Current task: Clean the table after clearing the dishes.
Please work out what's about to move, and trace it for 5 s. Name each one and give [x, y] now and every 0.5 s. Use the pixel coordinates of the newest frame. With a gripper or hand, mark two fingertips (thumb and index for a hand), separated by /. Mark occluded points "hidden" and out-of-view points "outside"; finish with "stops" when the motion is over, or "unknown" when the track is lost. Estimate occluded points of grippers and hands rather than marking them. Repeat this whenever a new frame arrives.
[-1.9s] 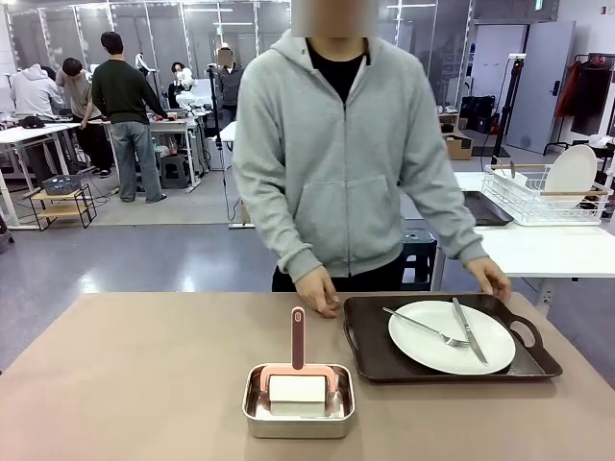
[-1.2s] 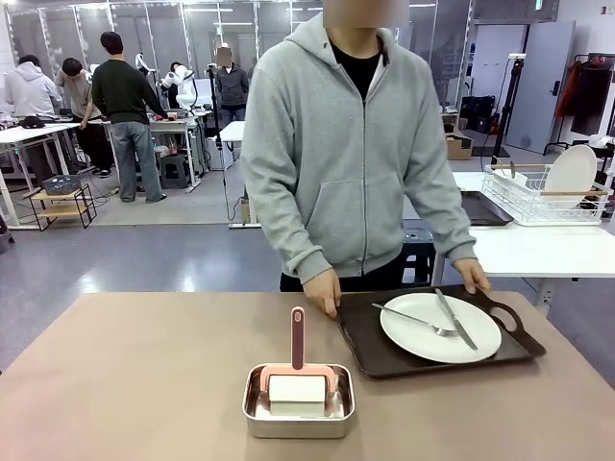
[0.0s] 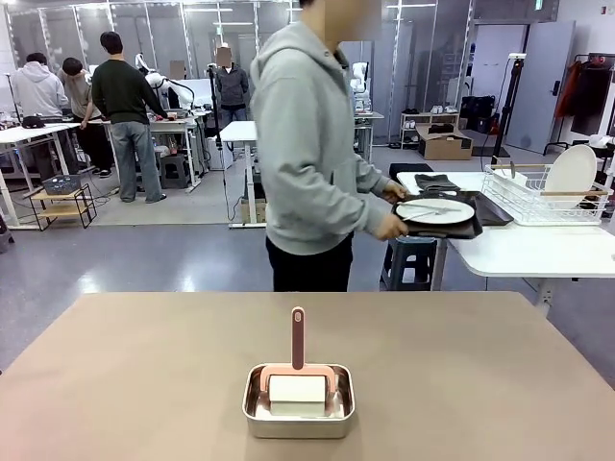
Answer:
dark serving tray: [437, 214] [451, 204] [460, 205] [464, 206] stops
white plate: [435, 210] [447, 199] [455, 202] stops
silver fork: [425, 213] [442, 200] [452, 202] [454, 203] [455, 203] [455, 203] [455, 203] hidden hidden hidden hidden
silver table knife: [430, 206] [442, 195] [451, 198] [455, 200] [455, 200] [455, 200] [455, 200] [455, 200] [455, 200] hidden hidden
hand on the left: [406, 230]/[400, 236] [439, 215]/[433, 222] [449, 217]/[444, 224] [451, 221]/[446, 229] [464, 210]/[457, 219] [469, 201]/[462, 209] [466, 201]/[458, 208] outside outside outside outside
hand on the right: [402, 197]/[408, 197] [414, 184]/[420, 187] outside outside outside outside outside outside outside outside outside
robot's right gripper: outside [496, 261]/[484, 246] [408, 285]/[396, 289] [379, 305]/[369, 321] [381, 305]/[372, 320] [368, 307]/[360, 324] [319, 310]/[314, 331] [299, 314]/[295, 335] [293, 322]/[290, 342] [297, 332]/[294, 350] [298, 335]/[295, 349]

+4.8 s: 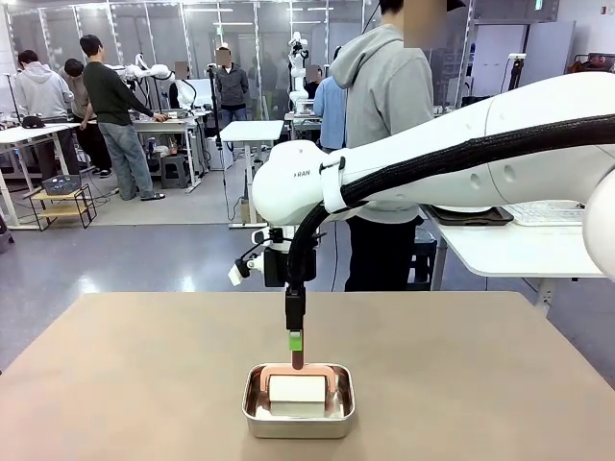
pink lint roller: [298, 373] [298, 373] [298, 373] [312, 342] [327, 312] [377, 321] [397, 332] [394, 336] [388, 345] [380, 336] [377, 336]
silver table knife: hidden hidden hidden hidden [455, 200] [455, 200] hidden hidden [466, 131] hidden hidden
hand on the left: outside outside outside outside [447, 196]/[453, 200] [450, 179]/[455, 183] [458, 149]/[462, 154] outside [467, 137]/[471, 144] [510, 142]/[515, 148] [507, 150]/[512, 157]
robot's right gripper: [297, 335]/[295, 350] [298, 340]/[297, 348] [298, 343]/[297, 345] [298, 334]/[297, 339] [333, 283]/[329, 286] [409, 298]/[400, 296] [413, 314]/[405, 310] [416, 316]/[408, 312] [408, 330]/[400, 325] [401, 322]/[395, 316] [397, 323]/[390, 317]

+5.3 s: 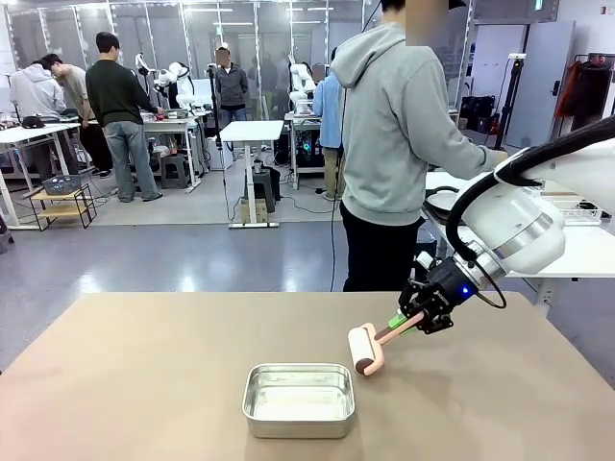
pink lint roller: [376, 344] [409, 343] [443, 342] [490, 339] [502, 337] [504, 335] [506, 334] [507, 332] [506, 329] [506, 327] [484, 308]
white plate: [457, 203] hidden hidden [447, 168] [456, 161] [468, 153] [480, 145] [500, 148] [525, 158] [549, 169] [559, 174]
dark gray cloth: hidden hidden [468, 193] [463, 161] [464, 150] [467, 146] [470, 143] hidden hidden hidden hidden
hand on the left: [504, 155]/[508, 161] [485, 171]/[490, 176] [465, 187]/[471, 191] [458, 164]/[465, 167] [465, 153]/[472, 157] [475, 148]/[480, 152] [484, 143]/[488, 148] [505, 142]/[508, 147] [533, 143]/[537, 149] [561, 145]/[565, 150] [537, 165]/[541, 172]
robot's right gripper: [397, 333]/[391, 326] [414, 336]/[408, 329] [459, 334]/[453, 327] [512, 326]/[504, 321] [526, 323]/[517, 318] [526, 323]/[517, 318] [528, 317]/[519, 313] [527, 318]/[518, 314] [527, 318]/[518, 314] [527, 318]/[518, 313] [517, 271]/[509, 268]

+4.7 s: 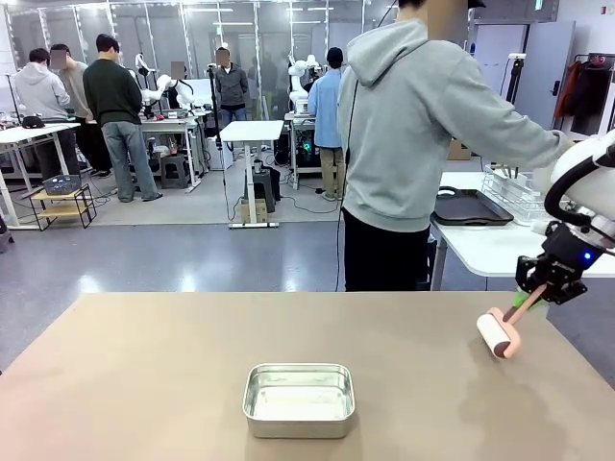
pink lint roller: [505, 326] [470, 297] [434, 268] [349, 309] [301, 349] [301, 348] [301, 354] [299, 362] [298, 368] [297, 374] [297, 373]
hand on the left: [572, 145]/[577, 151] [514, 179]/[517, 186] [455, 212]/[458, 222] outside [394, 236]/[402, 240] [393, 234]/[402, 237] outside outside [263, 259]/[259, 270] [269, 252]/[266, 262] [271, 252]/[268, 262]
hand on the right: outside outside outside outside outside outside [390, 234]/[394, 240] [379, 243]/[383, 250] [362, 258]/[365, 266] [365, 266]/[367, 276] [379, 270]/[383, 277]
robot's right gripper: [526, 311]/[516, 307] [504, 248]/[497, 245] [447, 246]/[441, 247] [351, 282]/[348, 287] [302, 318]/[301, 325] [303, 316]/[302, 323] [301, 324]/[300, 331] [299, 336]/[298, 343] [296, 337]/[295, 344] [295, 344]/[294, 350] [295, 341]/[294, 352]

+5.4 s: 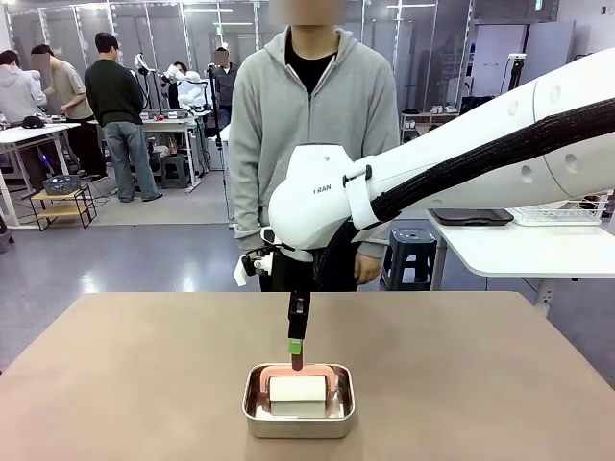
hand on the left: [258, 263]/[256, 275] [242, 265]/[239, 275] [240, 268]/[237, 277] [243, 267]/[240, 276] [246, 266]/[243, 276] stops
hand on the right: [356, 276]/[358, 284] [337, 274]/[340, 282] stops
robot's right gripper: [295, 331]/[293, 352] [294, 318]/[290, 342] [295, 314]/[292, 340] [296, 314]/[292, 340] [296, 314]/[292, 340] [302, 302]/[294, 323] [336, 281]/[325, 275] [439, 285]/[446, 258] [560, 305]/[581, 270] outside outside

